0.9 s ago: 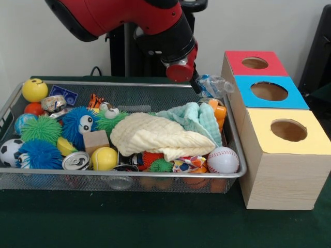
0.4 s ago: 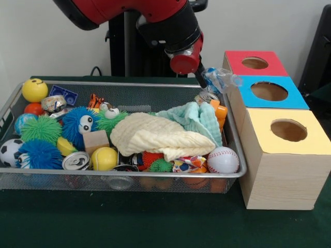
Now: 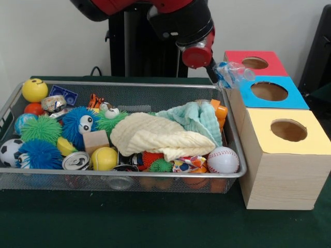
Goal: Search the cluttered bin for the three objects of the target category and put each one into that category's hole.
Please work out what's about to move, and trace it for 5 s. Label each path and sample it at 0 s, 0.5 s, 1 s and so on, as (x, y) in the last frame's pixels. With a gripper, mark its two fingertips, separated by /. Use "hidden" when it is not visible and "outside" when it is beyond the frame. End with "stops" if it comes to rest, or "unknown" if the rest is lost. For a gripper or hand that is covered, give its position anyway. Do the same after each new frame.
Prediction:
crushed clear plastic bottle: (232, 75) (248, 74) (267, 75) (276, 77) (273, 81) (276, 85) (275, 85) (274, 84) (276, 91) stops
gripper: (218, 77)/(218, 78) (232, 75)/(232, 77) (254, 78)/(254, 79) (263, 78)/(263, 79) (257, 82)/(257, 83) (261, 88)/(261, 89) (261, 86)/(262, 91) (258, 83)/(259, 94) (253, 83)/(253, 94) (251, 81)/(251, 91) (254, 83)/(254, 83)

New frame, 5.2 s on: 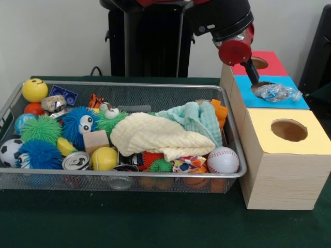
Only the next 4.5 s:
gripper: (257, 81)/(257, 81) (264, 81)/(264, 81) (274, 83)/(274, 83) (277, 84)/(277, 84) (277, 85)/(277, 85) (275, 87)/(275, 87) (260, 94)/(260, 94) (257, 94)/(257, 94) (256, 90)/(256, 90) (257, 87)/(257, 87)

